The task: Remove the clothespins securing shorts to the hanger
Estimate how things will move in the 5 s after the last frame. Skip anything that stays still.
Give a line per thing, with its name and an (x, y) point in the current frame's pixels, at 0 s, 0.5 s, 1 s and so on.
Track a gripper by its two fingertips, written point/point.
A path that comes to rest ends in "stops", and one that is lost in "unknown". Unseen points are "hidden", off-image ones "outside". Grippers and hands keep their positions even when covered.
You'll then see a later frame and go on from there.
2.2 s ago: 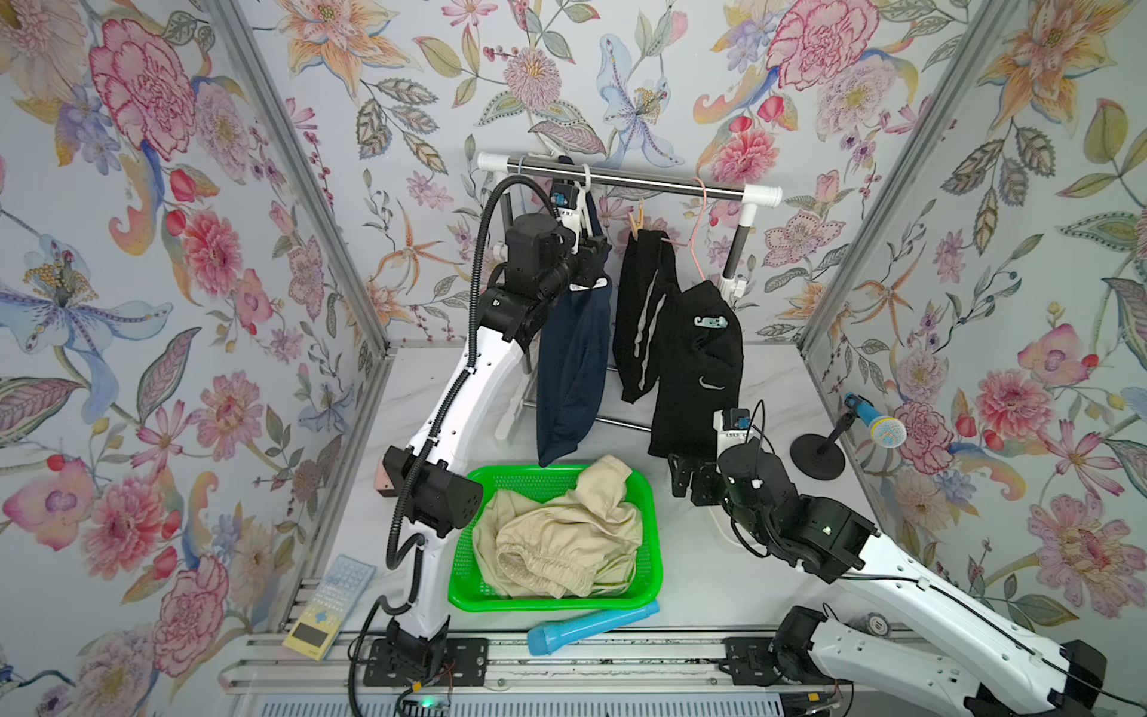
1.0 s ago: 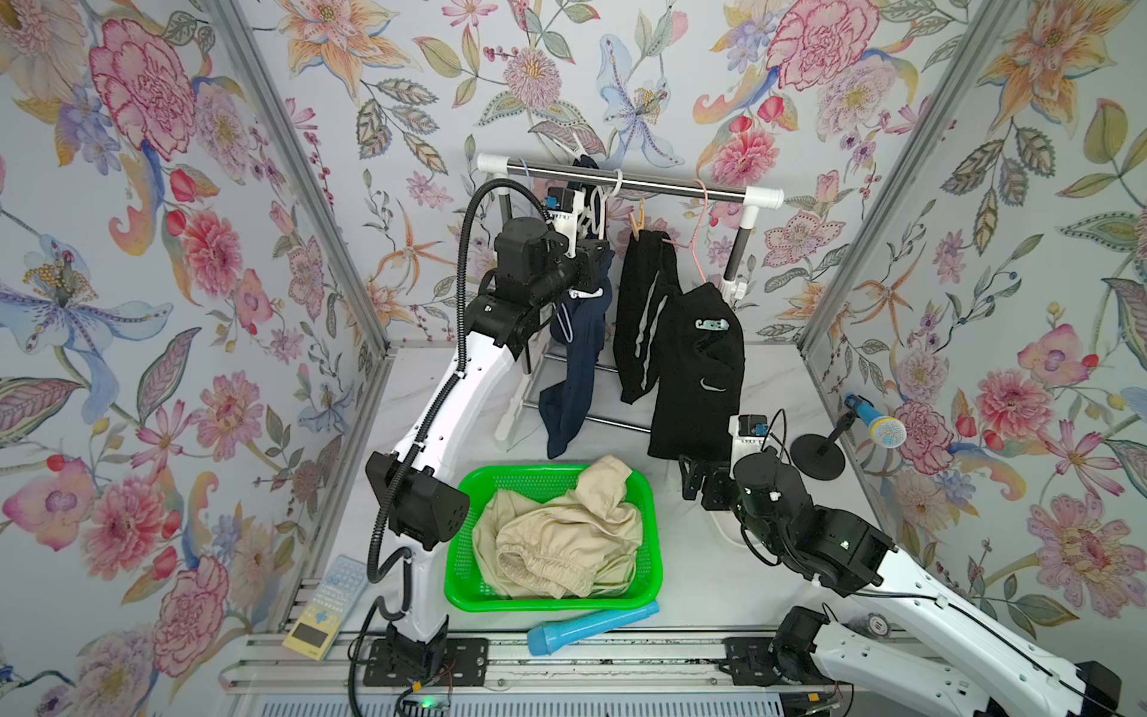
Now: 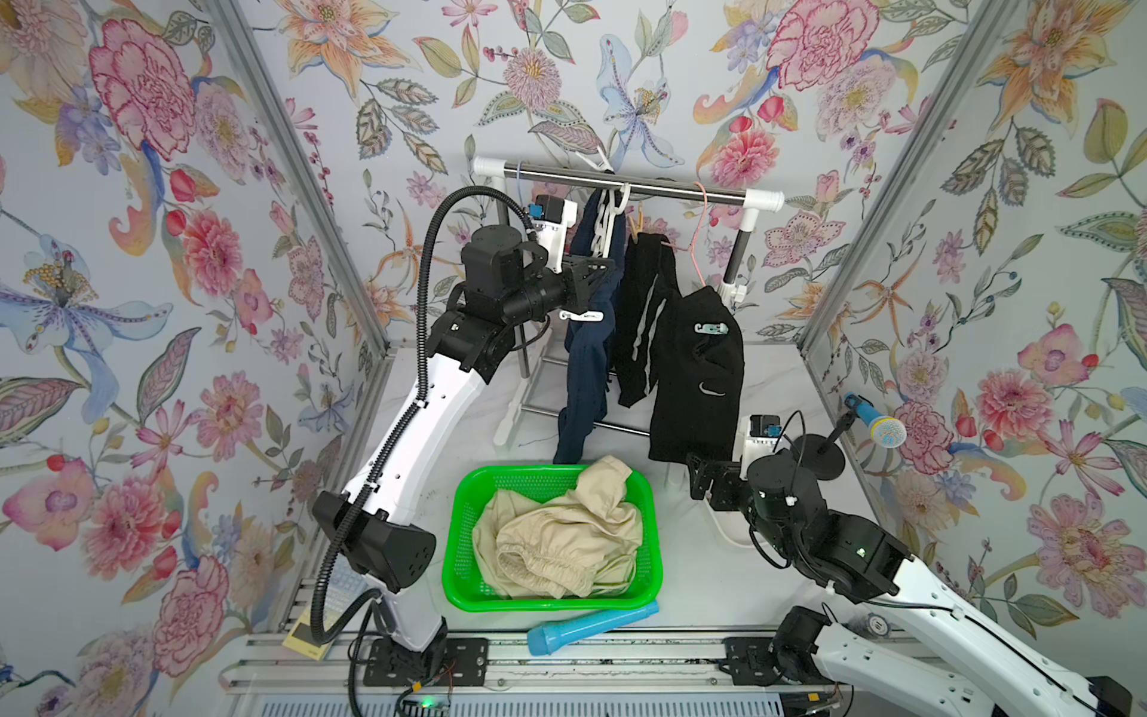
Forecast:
navy blue shorts: (586, 328) (583, 333) (575, 344) (556, 351) (518, 337) (517, 342) (548, 374) (587, 415) (568, 443) (553, 473) (559, 487)
white plastic hanger: (602, 233) (597, 245) (582, 267) (556, 291) (509, 286) (510, 279) (557, 308) (618, 359) (568, 414) (563, 443) (578, 463)
white clothespin: (599, 163) (592, 175) (573, 199) (552, 200) (513, 148) (525, 128) (587, 174) (667, 251) (623, 298) (615, 335) (638, 362)
white clothespin: (581, 315) (571, 329) (562, 349) (525, 391) (467, 420) (457, 423) (490, 433) (536, 452) (488, 519) (484, 542) (492, 553)
robot's left gripper: (609, 262)/(612, 262) (601, 272)/(604, 273) (593, 301)/(596, 302) (558, 331)/(562, 333) (513, 357)/(517, 361) (492, 356)/(495, 362) (555, 361)/(558, 365) (600, 404)/(602, 408) (543, 472)/(545, 477) (539, 495)/(540, 501) (550, 513)/(551, 518)
robot's right gripper: (689, 457)/(739, 458) (690, 456)/(740, 458) (692, 454)/(742, 455) (694, 453)/(744, 453) (686, 444)/(737, 442) (687, 438)/(739, 436) (708, 433)/(760, 432) (707, 428)/(761, 420) (671, 437)/(705, 395) (596, 474)/(614, 414) (620, 427)/(634, 388)

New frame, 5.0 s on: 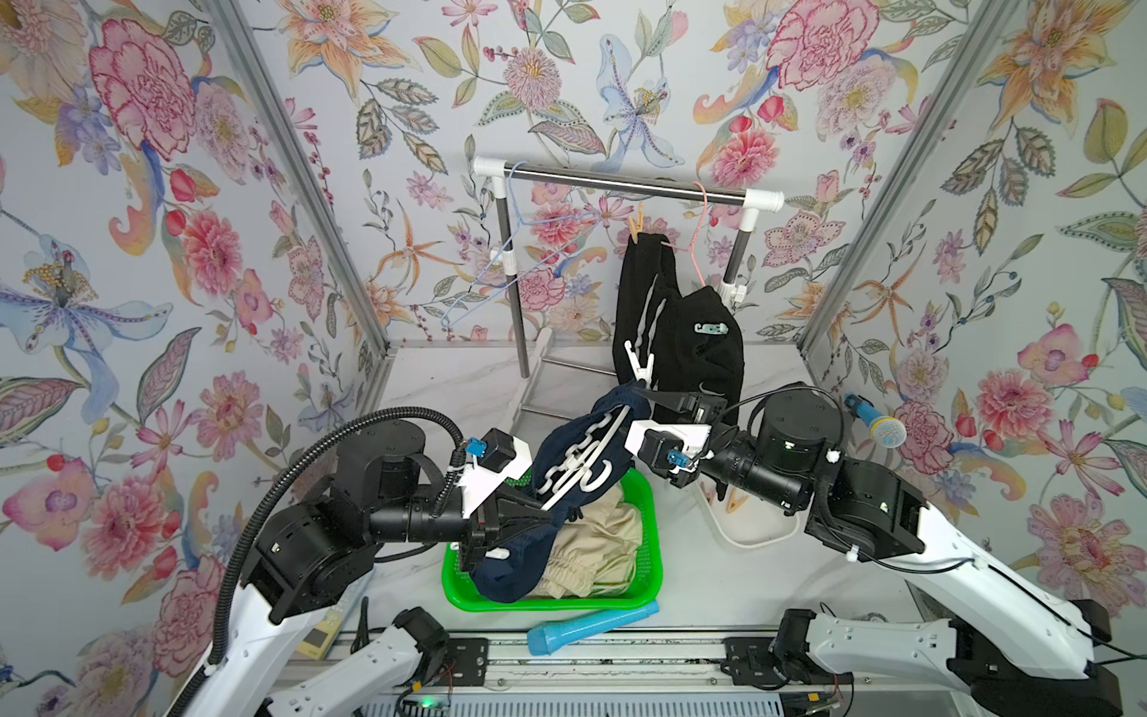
navy blue shorts: (559, 488) (559, 493) (562, 500) (561, 507) (551, 516) (543, 507) (525, 461) (509, 434) (522, 437) (529, 445) (544, 471)
white plastic hanger: (579, 464) (584, 469) (588, 475) (588, 476) (580, 469) (562, 448) (521, 398) (491, 367) (492, 377) (481, 397) (506, 428)
white clothespin: (640, 364) (644, 371) (653, 390) (660, 406) (660, 413) (642, 394) (602, 321) (584, 269) (600, 279) (606, 295) (635, 340)
white clothespin: (493, 554) (497, 554) (501, 552) (498, 542) (483, 521) (468, 505) hidden hidden hidden hidden hidden
robot's left gripper: (550, 513)/(551, 518) (555, 514)/(557, 519) (557, 518)/(558, 523) (566, 497)/(570, 517) (560, 463)/(565, 473) (552, 452)/(554, 455) (498, 402)/(501, 405) (465, 378)/(468, 381) (443, 371)/(447, 375) (456, 408)/(460, 413) (450, 450)/(453, 455)
robot's right gripper: (621, 429)/(634, 390) (620, 446)/(627, 413) (617, 438)/(617, 434) (622, 445)/(622, 443) (618, 440)/(618, 438) (607, 443)/(612, 419) (632, 427)/(680, 361) (771, 382)/(841, 376) (768, 399)/(836, 399) (751, 400)/(819, 398) (732, 396)/(799, 393)

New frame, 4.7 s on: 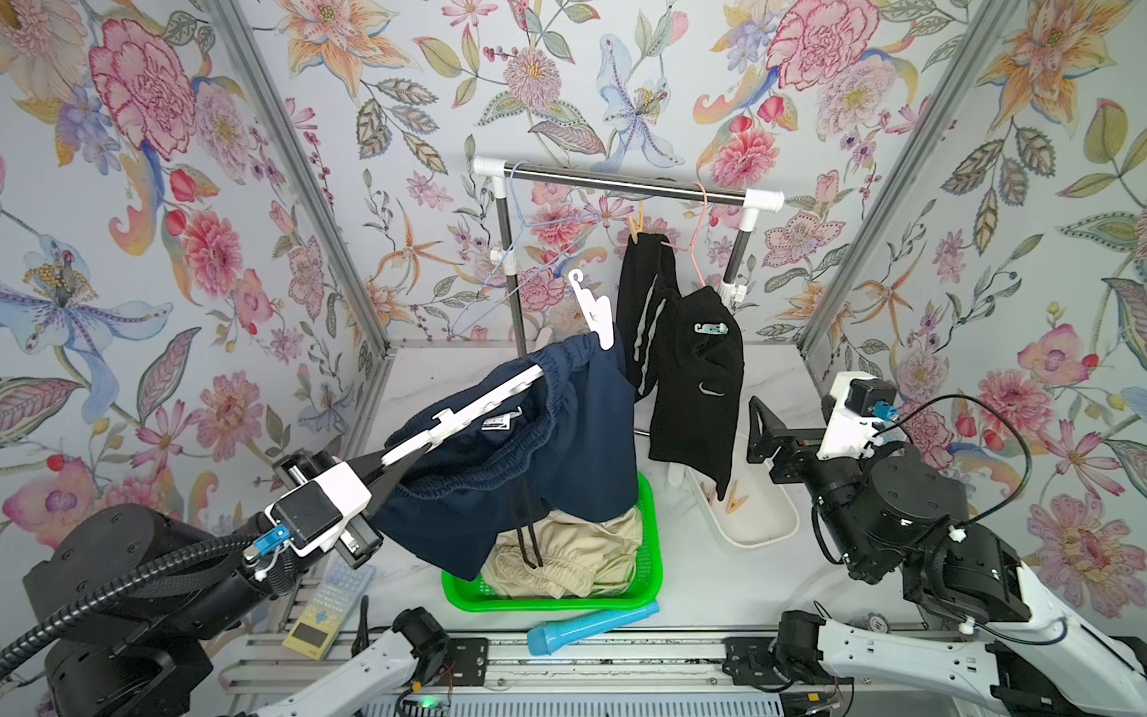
navy blue shorts: (522, 455) (559, 482) (568, 498) (566, 510) (565, 522) stops
white plastic hanger: (457, 421) (539, 432) (573, 430) (572, 454) (570, 477) (572, 477) (573, 477) (575, 477) (575, 477) (570, 479) (565, 476)
white clothespin: (593, 310) (663, 360) (668, 384) (669, 415) (670, 446) (675, 445) (677, 445) (680, 446) (683, 446) (708, 435) (748, 456)
robot's left gripper: (430, 435)/(433, 440) (509, 439)/(511, 443) (554, 432)/(555, 436) (532, 459)/(533, 463) (542, 475)/(543, 479) (541, 477)/(542, 481) (543, 478)/(544, 482) (544, 478)/(545, 482) (545, 477)/(546, 481) (543, 484)/(543, 488) (534, 478)/(535, 481)
robot's right gripper: (748, 400)/(817, 399) (736, 391)/(800, 392) (753, 397)/(808, 405) (713, 414)/(753, 401) (683, 435)/(699, 405) (673, 451)/(672, 419) (654, 455)/(651, 431) (654, 445)/(652, 435) (655, 439)/(654, 431) (669, 412)/(672, 404) (724, 438)/(731, 433)

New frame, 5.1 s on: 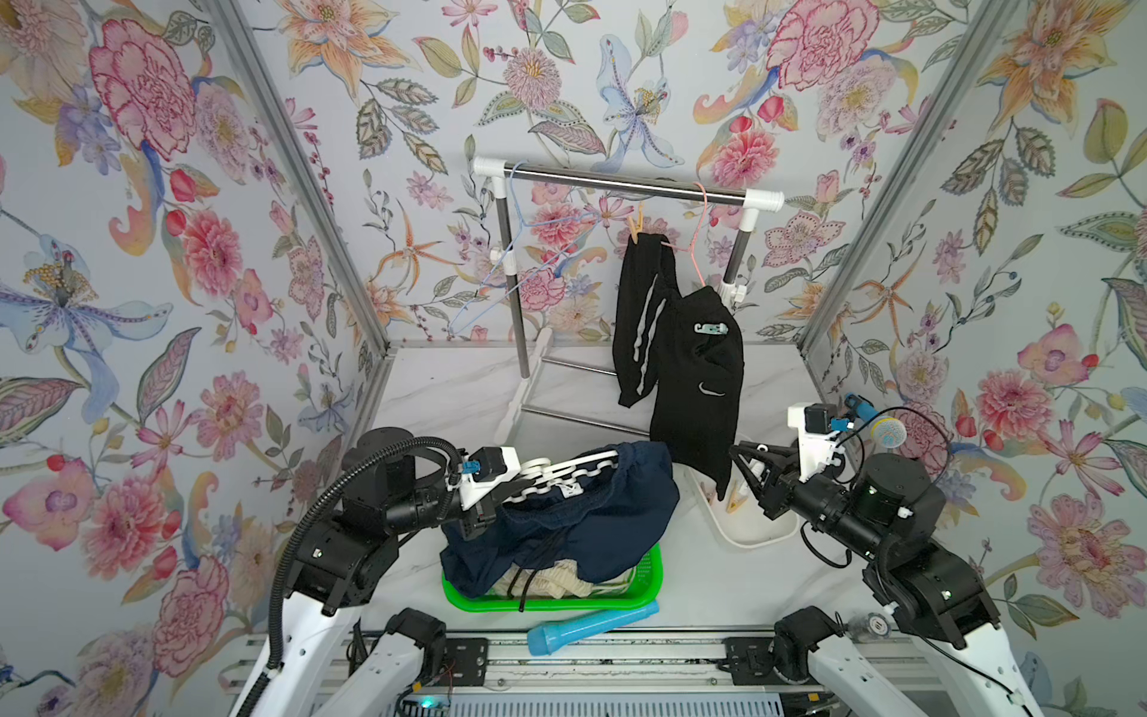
white plastic hanger: (565, 475) (561, 468) (561, 464) (558, 459) (556, 452) (558, 445) (564, 441) (569, 441) (574, 443) stops
white clothespin: (758, 464) hidden hidden (753, 507) hidden hidden hidden hidden hidden hidden hidden
white clothespin: hidden hidden hidden hidden hidden (466, 505) (472, 501) (478, 499) (482, 495) (484, 489) (486, 483)
robot's left gripper: (532, 476)/(533, 480) (528, 473)/(530, 477) (529, 470)/(530, 473) (526, 468)/(528, 472) (529, 458)/(531, 461) (530, 450)/(532, 453) (546, 446)/(548, 449) (551, 444)/(553, 447) (556, 448)/(557, 451) (557, 451)/(559, 454) (494, 414)/(530, 450)
robot's right gripper: (729, 448)/(737, 444) (744, 485)/(754, 487) (754, 491)/(763, 495) (740, 479)/(767, 489) (703, 465)/(724, 462) (605, 458)/(618, 446) (578, 446)/(587, 436) (580, 438)/(591, 428) (577, 435)/(589, 423) (580, 435)/(582, 433) (586, 436)/(588, 435)

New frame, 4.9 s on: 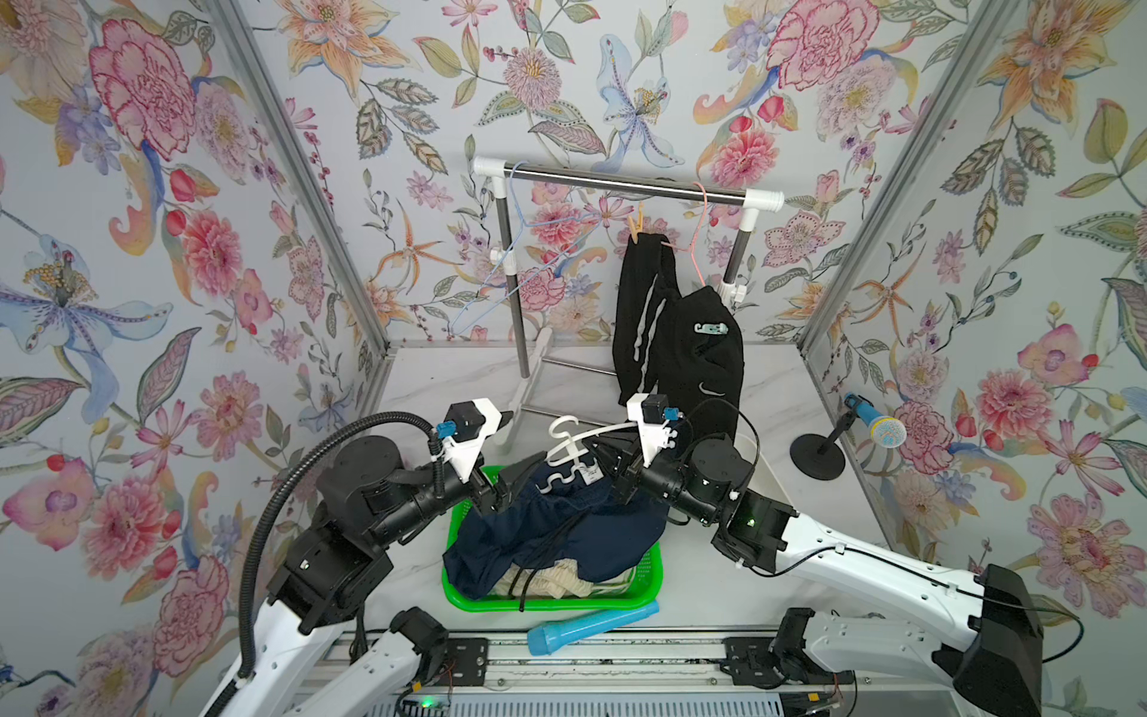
robot's left gripper: (516, 416)/(546, 454) (444, 447)/(493, 467) (468, 470)/(506, 478) (496, 451)/(517, 455) (502, 452)/(511, 463) (481, 459)/(509, 465) (500, 471)/(515, 476) (504, 463)/(511, 469) (507, 466)/(511, 469) (505, 459)/(509, 462) (472, 443)/(481, 446)

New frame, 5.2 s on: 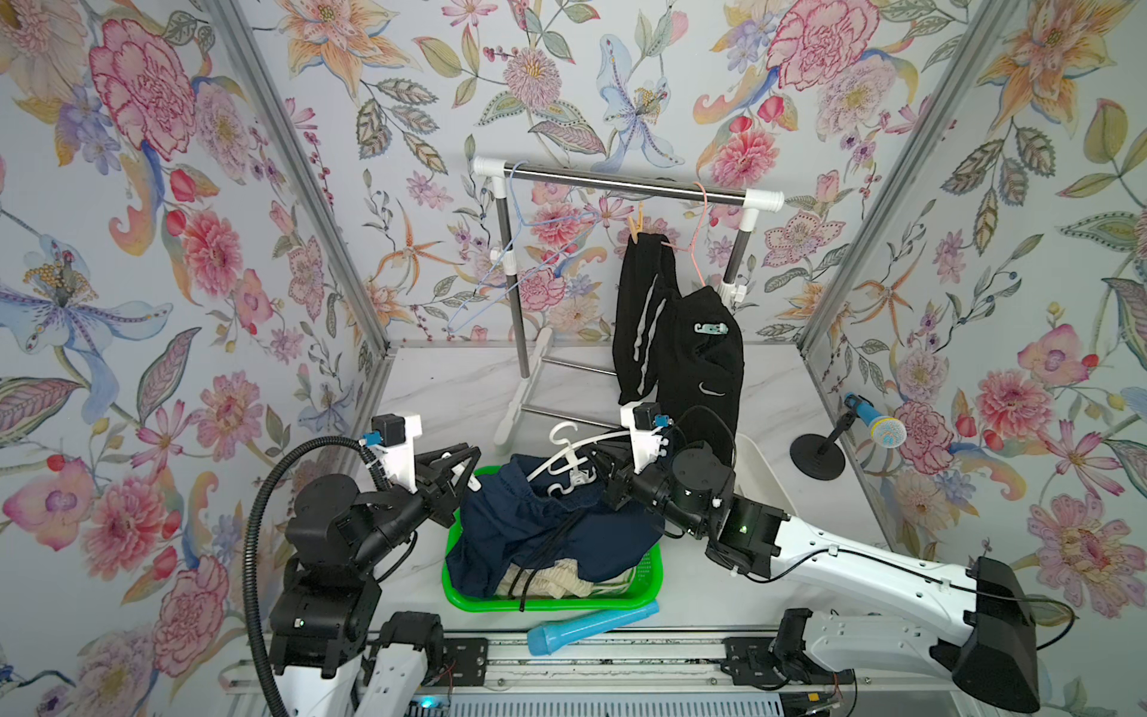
white plastic hanger: (573, 457) (560, 472) (547, 487) (534, 502) stops
white clothespin: (466, 477) (463, 471) (460, 466) (457, 461) (470, 468) (485, 474) (527, 479) (523, 473) (523, 476) (597, 481) (689, 486)
robot's left gripper: (469, 447)/(479, 450) (470, 457)/(480, 461) (460, 442)/(470, 446) (457, 429)/(467, 433) (472, 437)/(481, 442) (484, 449)/(492, 451) (532, 452)/(539, 454) (533, 446)/(540, 448) (531, 449)/(539, 452) (501, 423)/(541, 441) (478, 440)/(524, 455)
robot's right gripper: (584, 445)/(586, 444) (614, 431)/(616, 430) (583, 458)/(586, 457) (551, 480)/(553, 479) (554, 517)/(571, 508) (560, 517)/(577, 499) (529, 493)/(550, 468) (518, 488)/(533, 470) (521, 480)/(527, 473) (558, 470)/(564, 464) (684, 484)/(691, 482)

